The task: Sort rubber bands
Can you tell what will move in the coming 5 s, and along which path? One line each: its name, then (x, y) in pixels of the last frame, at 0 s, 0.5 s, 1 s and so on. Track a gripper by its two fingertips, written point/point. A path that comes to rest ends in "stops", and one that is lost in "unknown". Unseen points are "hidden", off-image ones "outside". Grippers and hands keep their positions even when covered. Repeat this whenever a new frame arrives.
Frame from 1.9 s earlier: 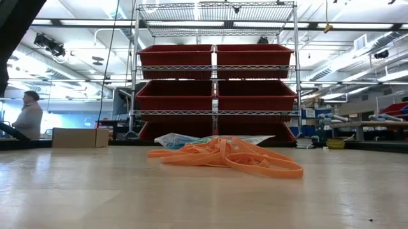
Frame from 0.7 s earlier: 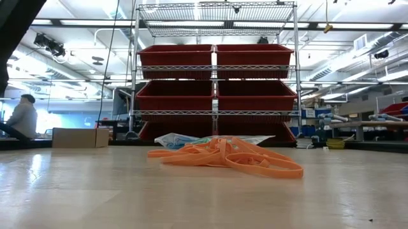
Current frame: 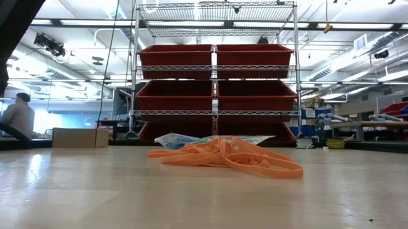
clear plastic zipper bag: hidden hidden hidden hidden (271, 22) (229, 49) (176, 83) (155, 99) (161, 97) (161, 83) (161, 76)
orange rubber band: (244, 150) (244, 150) (244, 150) (244, 150) (244, 150) (244, 150) (244, 150) (244, 150) (244, 150) (224, 109) (206, 1)
robot's left gripper: outside outside outside outside outside (181, 47)/(181, 47) (138, 51)/(138, 51) (107, 74)/(107, 74) (109, 73)/(109, 73) (110, 57)/(110, 57) (107, 49)/(107, 49)
robot's right gripper: outside outside outside outside outside outside/(327, 11) (292, 75)/(286, 83) (246, 127)/(242, 128) (234, 141)/(232, 142) (217, 78)/(217, 78) outside

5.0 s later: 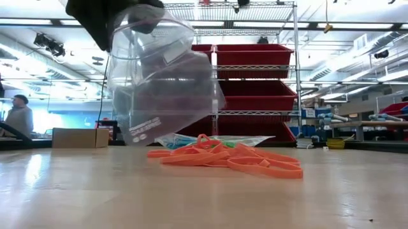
clear plastic zipper bag: (161, 76) (159, 80) (157, 80) (155, 80) (155, 80) (167, 68) (187, 53) (189, 59) (171, 59) (174, 75) (171, 67)
orange rubber band: (206, 1) (242, 90) (264, 113) (277, 117) (268, 123) (233, 13) hidden (193, 11) (196, 17) (191, 38) (173, 97)
robot's left gripper: (107, 49)/(107, 49) (107, 54)/(107, 54) (106, 54)/(106, 54) (105, 54)/(105, 54) (105, 53)/(105, 53) (106, 48)/(106, 48) (128, 15)/(128, 15) (141, 23)/(141, 23) (150, 3)/(150, 3) (140, 31)/(140, 31) (138, 16)/(138, 16)
robot's right gripper: outside (231, 51)/(231, 51) (269, 97)/(269, 97) (257, 77)/(257, 77) (275, 111)/(275, 111) outside outside outside (201, 20)/(201, 20) (210, 20)/(209, 22) (211, 15)/(207, 23)

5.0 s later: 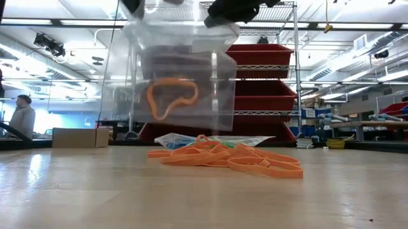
clear plastic zipper bag: (171, 67) (175, 62) (179, 61) (176, 65) (144, 77) (126, 78) (124, 78) (119, 73) (120, 68) (121, 66) (118, 77)
orange rubber band: (173, 97) (176, 90) (180, 91) (182, 102) (155, 114) (138, 116) (136, 116) (133, 111) (136, 106) (138, 105) (130, 120)
orange rubber band: (173, 153) (173, 153) (173, 153) (173, 153) (173, 153) (173, 153) (173, 153) (173, 153) (188, 137) (196, 108) (180, 27)
robot's left gripper: (138, 16)/(138, 16) (144, 9)/(144, 9) (152, 14)/(139, 11) (148, 25)/(148, 25) (116, 39)/(116, 39) (103, 39)/(103, 39) (102, 38)/(102, 38) (96, 28)/(96, 28) (101, 19)/(101, 19) (96, 13)/(96, 13) (95, 20)/(95, 20)
robot's right gripper: (211, 15)/(207, 23) (210, 18)/(210, 18) (210, 18)/(210, 18) (207, 13)/(207, 13) (238, 2)/(236, 4) (264, 109)/(260, 108) (225, 130)/(224, 129) (186, 157)/(188, 152) (183, 167)/(183, 167) (214, 98)/(214, 98) (199, 10)/(199, 10)

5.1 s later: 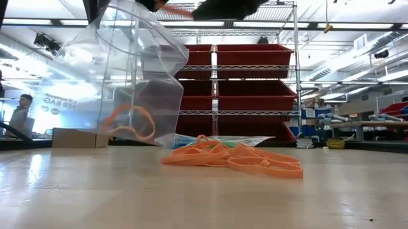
clear plastic zipper bag: (117, 79) (120, 79) (123, 79) (125, 80) (124, 80) (125, 79) (126, 79) (126, 79) (126, 79) (125, 85) (139, 86)
orange rubber band: (129, 123) (132, 124) (135, 125) (137, 126) (138, 126) (141, 126) (142, 126) (143, 127) (142, 128) (129, 132) (136, 132)
orange rubber band: (177, 10) (154, 43) (132, 76) (114, 102) (114, 105) (116, 106) (118, 107) (119, 108) (116, 110) (103, 119) (116, 121)
orange rubber band: (267, 156) (267, 156) (267, 156) (267, 156) (267, 156) (261, 143) (228, 74) (196, 18) (167, 18) (161, 43) (166, 57)
robot's left gripper: (95, 26)/(94, 26) (98, 29)/(98, 29) (102, 29)/(102, 29) (101, 30)/(101, 30) (101, 30)/(101, 30) (101, 29)/(101, 29) (100, 30)/(100, 30) (103, 29)/(103, 29) (102, 28)/(102, 28) (108, 36)/(108, 36) (121, 38)/(121, 38)
robot's right gripper: (194, 15)/(194, 15) (172, 35)/(172, 35) (172, 35)/(172, 38) (221, 38)/(216, 44) (296, 119)/(282, 122) (282, 191)/(277, 186) (271, 84)/(271, 84) (192, 3)/(192, 3) (154, 3)/(154, 3) (156, 27)/(156, 27) (164, 41)/(164, 42)

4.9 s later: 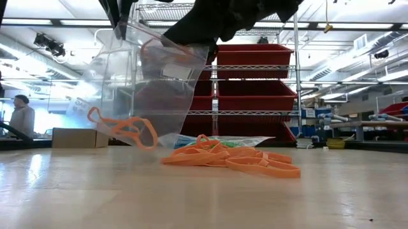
orange rubber band: (135, 132) (141, 131) (145, 132) (146, 131) (145, 131) (142, 132) (139, 134) (136, 135) (145, 134) stops
orange rubber band: (166, 50) (166, 83) (173, 102) (173, 102) (172, 103) (169, 104) (165, 106) stops
orange rubber band: (263, 167) (263, 167) (263, 167) (260, 167) (246, 158) (213, 114) (179, 70) (157, 45) (170, 105) stops
robot's left gripper: (121, 38)/(121, 38) (120, 37)/(120, 37) (119, 37)/(119, 37) (116, 35)/(116, 35) stops
robot's right gripper: (164, 42)/(164, 42) (174, 27)/(175, 39) (256, 59)/(250, 67) (277, 192)/(268, 185) (278, 158)/(278, 158) (236, 24)/(236, 24) (192, 22)/(192, 22) (171, 52)/(171, 52) (222, 38)/(219, 45) (247, 113)/(246, 115) (248, 122)/(246, 126)

